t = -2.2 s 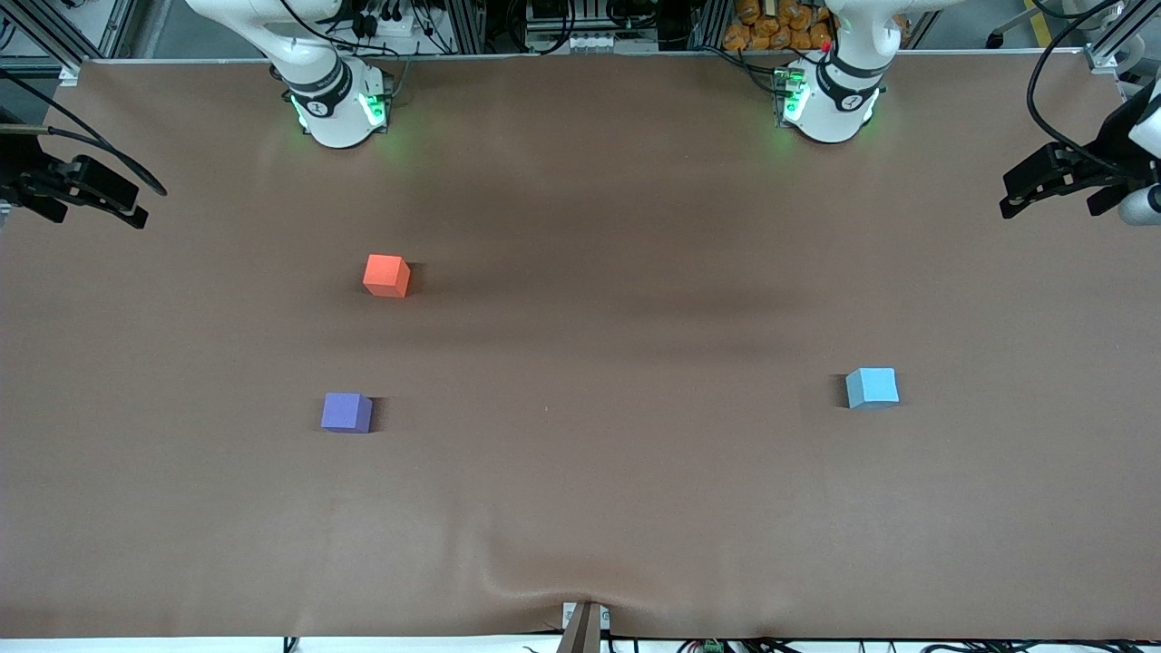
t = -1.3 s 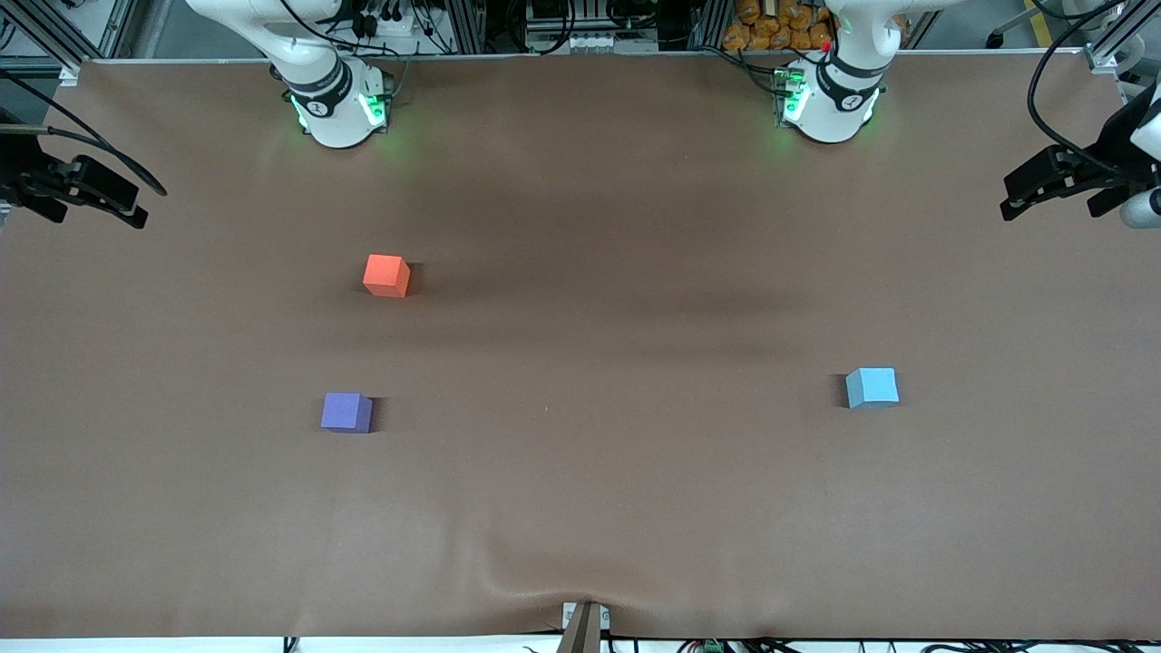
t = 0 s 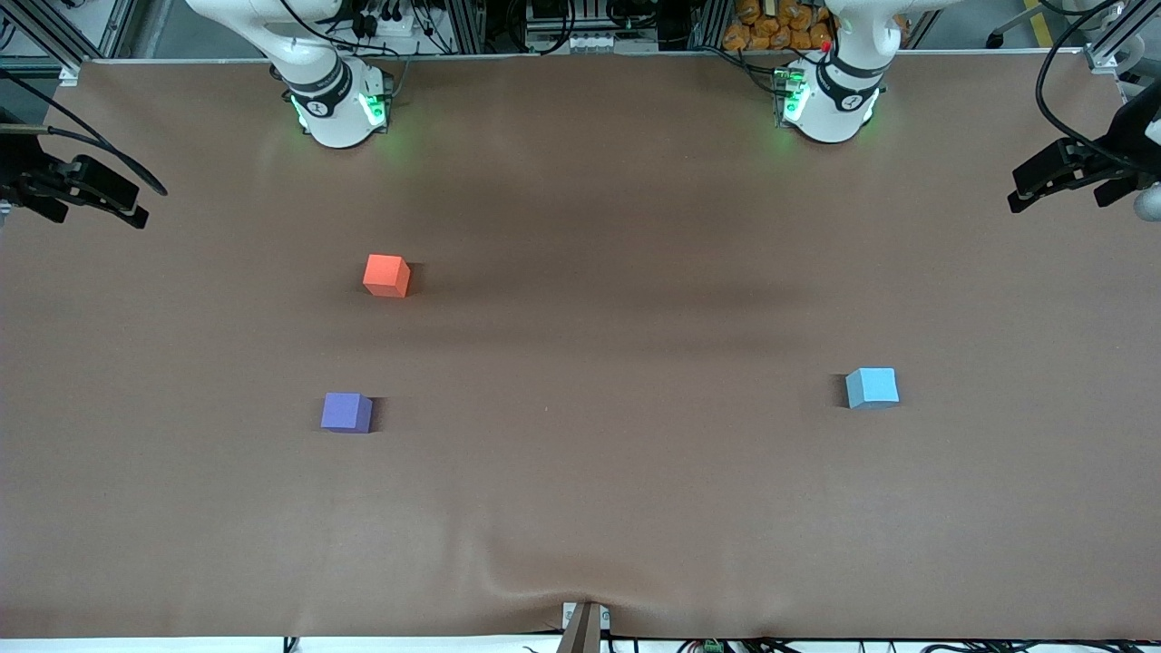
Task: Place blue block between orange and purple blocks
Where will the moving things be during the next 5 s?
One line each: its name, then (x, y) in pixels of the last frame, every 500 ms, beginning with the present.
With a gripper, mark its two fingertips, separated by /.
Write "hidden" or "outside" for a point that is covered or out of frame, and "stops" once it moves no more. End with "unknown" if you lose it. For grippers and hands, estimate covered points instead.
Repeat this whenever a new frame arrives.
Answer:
light blue block: (873, 388) (873, 388) (873, 388) (873, 388) (873, 388) (873, 388) (873, 388) (873, 388) (853, 389) (769, 384) (638, 343)
robot's left gripper: (1015, 206)/(1095, 199) (1011, 205)/(1090, 198) (989, 229)/(1062, 221) (928, 306)/(988, 300) (887, 356)/(939, 351) (872, 371)/(920, 366) (862, 380)/(910, 376) (850, 386)/(897, 383) (847, 392)/(877, 390) (767, 389)/(796, 390) (606, 339)/(633, 348)

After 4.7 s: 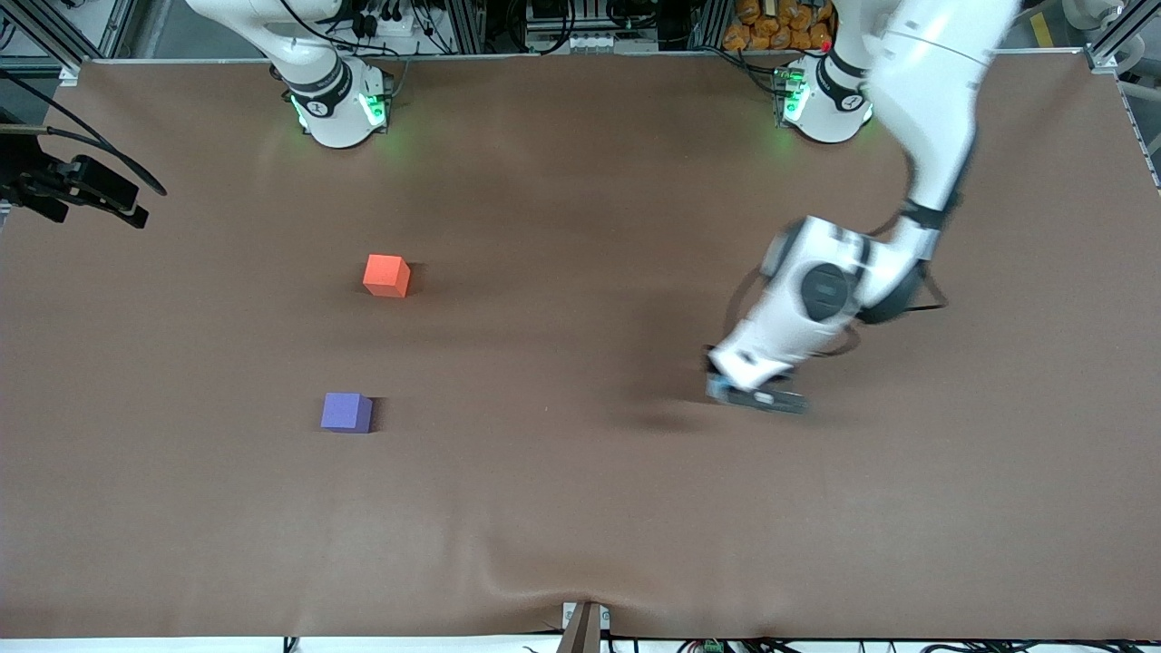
light blue block: (731, 381) (591, 324) (538, 308) (533, 306) (532, 305) (532, 305) (532, 305) (532, 305) (532, 307) (476, 328) (392, 347)
robot's left gripper: (716, 376)/(745, 380) (568, 322)/(594, 333) (521, 301)/(544, 314) (516, 298)/(548, 314) (519, 304)/(569, 325) (722, 325)/(791, 327) (885, 300)/(957, 295) (951, 268)/(1022, 259) (990, 230)/(1063, 219) (985, 230)/(1058, 219) (978, 229)/(1051, 219)
robot's right gripper: (67, 216)/(141, 221) (67, 215)/(141, 221) (69, 216)/(144, 221) (87, 231)/(160, 235) (176, 271)/(243, 268) (331, 279)/(391, 282) (479, 288)/(528, 298) (506, 297)/(551, 307) (514, 293)/(557, 305) (482, 305)/(510, 313) (349, 338)/(376, 339)

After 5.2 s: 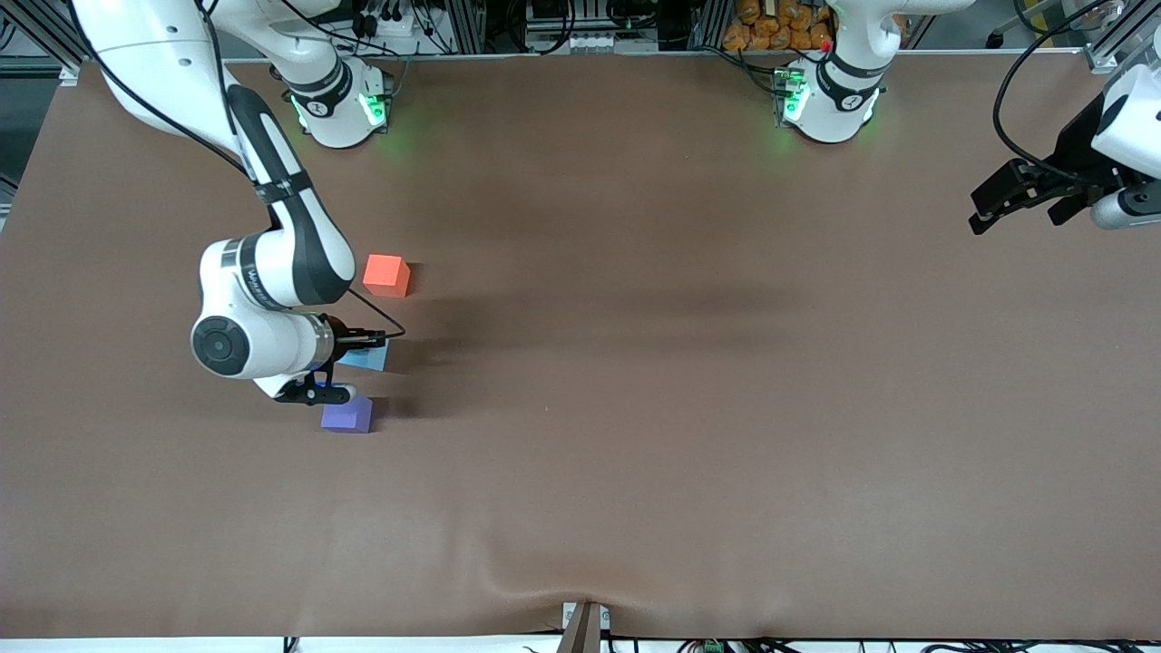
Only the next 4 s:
robot's left gripper: (977, 229)/(1049, 219) (969, 225)/(1042, 216) (961, 221)/(1034, 212) (963, 217)/(1035, 208) (963, 215)/(1036, 206) (963, 214)/(1036, 205) (963, 213)/(1035, 204) (971, 191)/(1045, 182) unknown
robot's right gripper: (350, 337)/(377, 337) (349, 337)/(375, 336) (351, 335)/(378, 334) (289, 347)/(339, 345) (133, 318)/(191, 320) (27, 239)/(102, 250) (56, 207)/(127, 221) (67, 211)/(140, 223) unknown

